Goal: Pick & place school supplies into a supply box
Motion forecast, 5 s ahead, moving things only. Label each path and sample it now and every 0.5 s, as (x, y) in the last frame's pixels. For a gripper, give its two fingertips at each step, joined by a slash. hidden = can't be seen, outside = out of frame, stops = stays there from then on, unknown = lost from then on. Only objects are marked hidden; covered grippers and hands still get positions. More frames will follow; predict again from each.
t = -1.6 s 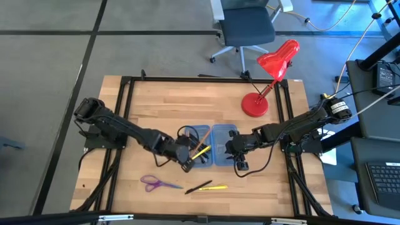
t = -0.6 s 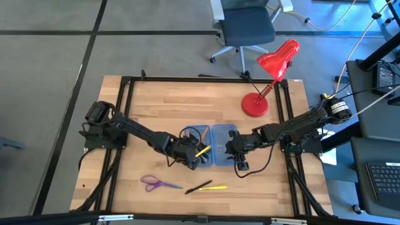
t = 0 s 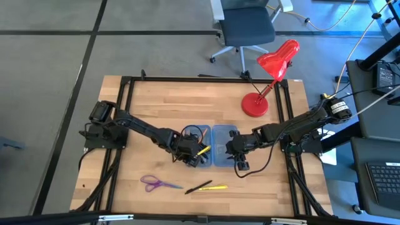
robot's left gripper: (189, 159)/(190, 160) (188, 160)/(190, 162) (189, 157)/(191, 159) (190, 155)/(191, 159) (201, 173)/(200, 178) (196, 172)/(194, 176) (192, 169)/(190, 174) (189, 174)/(187, 179) stops
robot's right gripper: (227, 159)/(226, 154) (227, 159)/(226, 154) (227, 159)/(226, 154) (221, 169)/(219, 164) (220, 181)/(217, 175) (224, 193)/(223, 188) (223, 193)/(223, 187) (222, 190)/(222, 185) (219, 190)/(218, 185) (219, 189)/(219, 185) (219, 186)/(219, 183)

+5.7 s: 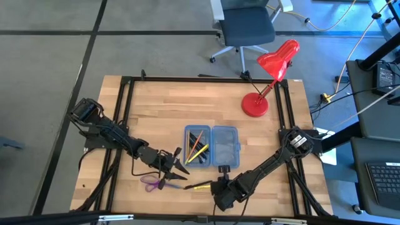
yellow pen: (209, 186) (208, 189) (207, 191) (207, 192) (207, 191) (206, 192) (204, 187) (202, 172) (200, 160) (199, 153) (198, 151)
robot's left gripper: (189, 175)/(187, 179) (189, 175)/(187, 179) (189, 175)/(187, 179) (189, 175)/(187, 179) (189, 175)/(187, 179) (189, 175)/(187, 179) (189, 175)/(187, 179) (190, 174)/(188, 178) (194, 161)/(193, 166) (195, 156)/(195, 160) (197, 149)/(197, 153)
robot's right gripper: (220, 187)/(220, 185) (216, 190)/(216, 188) (216, 191)/(216, 188) (217, 192)/(216, 189) (217, 194)/(216, 188) (217, 195)/(216, 187) (215, 196)/(214, 188) (215, 179)/(215, 172) (207, 160)/(205, 153) (207, 149)/(202, 143) (205, 149)/(201, 144)

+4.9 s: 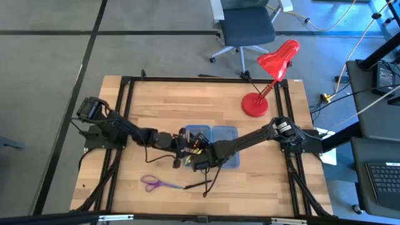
robot's left gripper: (197, 150)/(197, 154) (197, 149)/(196, 153) (197, 147)/(196, 151) (195, 149)/(194, 153) (185, 158)/(184, 162) (180, 166)/(178, 171) stops
robot's right gripper: (207, 148)/(202, 143) (203, 149)/(198, 144) (201, 150)/(196, 145) (202, 160)/(199, 153) (194, 189)/(191, 182) (189, 190)/(187, 183) (189, 190)/(187, 183) (188, 190)/(187, 183) (190, 186)/(190, 183) stops

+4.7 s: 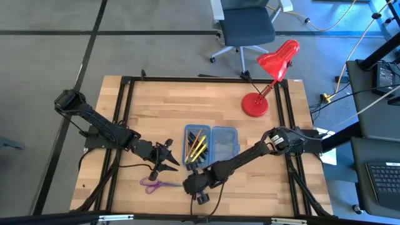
robot's left gripper: (180, 166)/(178, 170) (179, 167)/(177, 172) (179, 167)/(177, 171) (179, 167)/(177, 171) (179, 167)/(177, 171) (179, 167)/(177, 171) (179, 167)/(177, 171) (179, 167)/(177, 171) (182, 159)/(180, 167) (183, 157)/(181, 167) (167, 169)/(167, 179)
robot's right gripper: (189, 187)/(188, 185) (196, 179)/(194, 177) (197, 162)/(196, 160) (193, 158)/(192, 157) (191, 161)/(189, 160) (194, 158)/(192, 157) (194, 158)/(192, 156) (197, 156)/(192, 151) (201, 159)/(199, 152) (220, 168)/(219, 161) (227, 160)/(228, 152)

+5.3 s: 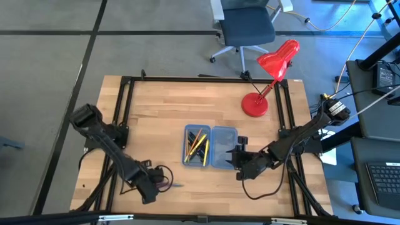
purple scissors: (159, 184) (159, 185) (158, 182) (172, 166) (191, 151) (196, 150) (194, 150) stops
robot's left gripper: (154, 180)/(155, 189) (150, 181)/(151, 188) (149, 183)/(149, 185) (163, 171)/(165, 173) (187, 157)/(189, 158) (192, 156)/(193, 157) (189, 157)/(190, 158) (189, 157)/(191, 158) (189, 155)/(193, 157) (171, 136)/(175, 140) (170, 137)/(174, 141)
robot's right gripper: (226, 160)/(226, 152) (225, 160)/(226, 152) (225, 160)/(226, 152) (226, 160)/(226, 152) (226, 160)/(226, 152) (227, 162)/(227, 154) (227, 163)/(227, 155) (228, 167)/(227, 159) (228, 167)/(227, 160) (229, 162)/(232, 155) (245, 154)/(250, 149)

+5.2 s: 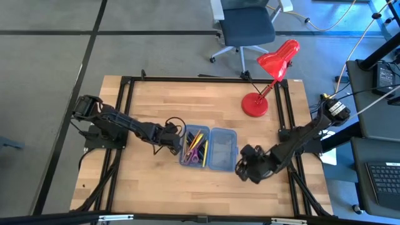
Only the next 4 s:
orange pencil: (192, 145) (192, 145) (192, 145) (192, 146) (193, 146) (198, 152) stops
yellow pen: (205, 154) (205, 154) (205, 154) (206, 154) (206, 155) (214, 156) (215, 156) (214, 153) (213, 150)
black pen: (196, 151) (196, 151) (196, 151) (197, 151) (198, 152) (204, 155) stops
purple scissors: (193, 152) (193, 152) (193, 152) (194, 153) (194, 153) (201, 158) stops
robot's left gripper: (172, 138)/(176, 141) (176, 120)/(179, 125) (187, 114)/(189, 118) (186, 122)/(188, 126) (186, 125)/(187, 129) (185, 132)/(187, 137) (184, 133)/(185, 137) (184, 131)/(185, 135) (186, 130)/(186, 135)
robot's right gripper: (238, 163)/(242, 159) (227, 188)/(230, 184) (219, 194)/(222, 191) (212, 190)/(216, 187) (216, 177)/(221, 175) (221, 174)/(226, 171) (231, 172)/(236, 168) (234, 168)/(239, 163) (234, 160)/(239, 155)

